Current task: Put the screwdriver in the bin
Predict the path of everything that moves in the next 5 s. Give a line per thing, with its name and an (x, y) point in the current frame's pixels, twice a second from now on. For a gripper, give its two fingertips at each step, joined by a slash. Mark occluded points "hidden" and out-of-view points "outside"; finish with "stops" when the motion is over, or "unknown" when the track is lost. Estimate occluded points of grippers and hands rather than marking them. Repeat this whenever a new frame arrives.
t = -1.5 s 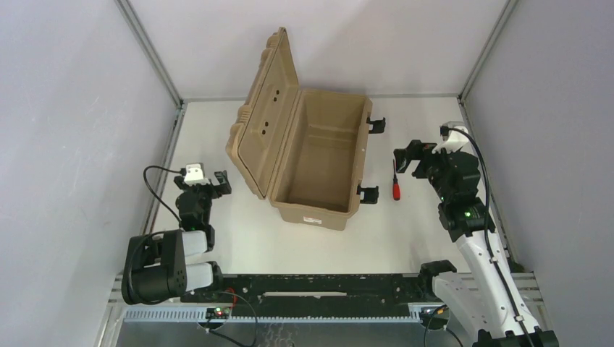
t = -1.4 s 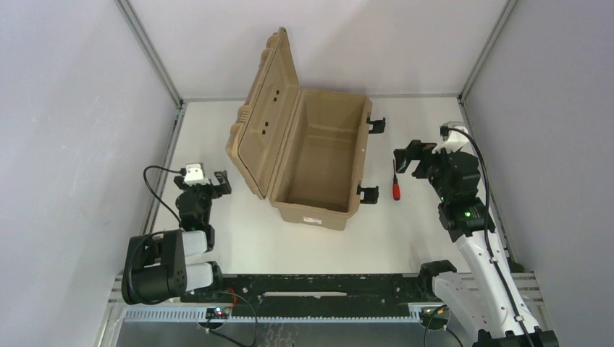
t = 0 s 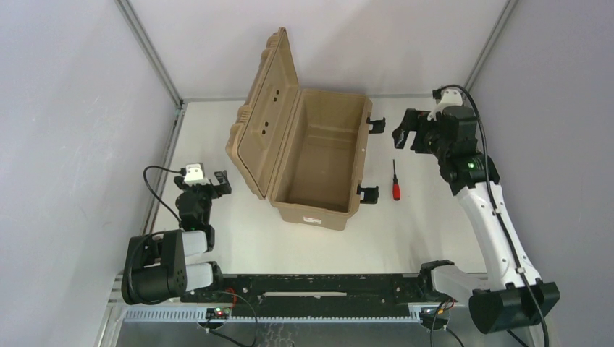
red-handled screwdriver: (395, 181) (395, 181) (395, 181) (395, 181) (397, 180) (401, 175) (404, 159) (392, 136) (363, 128) (334, 120) (330, 140)
right gripper: (397, 147)/(415, 150) (391, 158)/(410, 161) (385, 172)/(407, 175) (389, 186)/(403, 188) (394, 185)/(401, 186) (397, 181)/(404, 182) (399, 166)/(407, 168) (388, 144)/(394, 148) (357, 135)/(365, 139) (327, 127)/(336, 130) (323, 145)/(333, 148)

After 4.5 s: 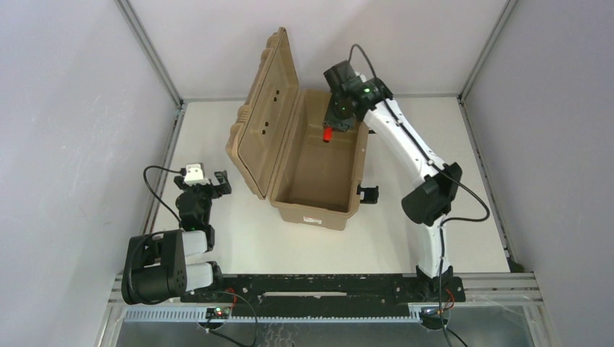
red-handled screwdriver: (332, 120) (330, 141) (329, 161) (328, 165) stops
right gripper: (325, 127)/(334, 129) (323, 146)/(332, 149) (323, 165)/(332, 167) (322, 169)/(331, 171) (319, 168)/(334, 170) (320, 159)/(341, 161) (330, 142)/(350, 145) (340, 125)/(359, 128) (374, 130)/(392, 134) (388, 149)/(406, 154) (387, 160)/(404, 165)

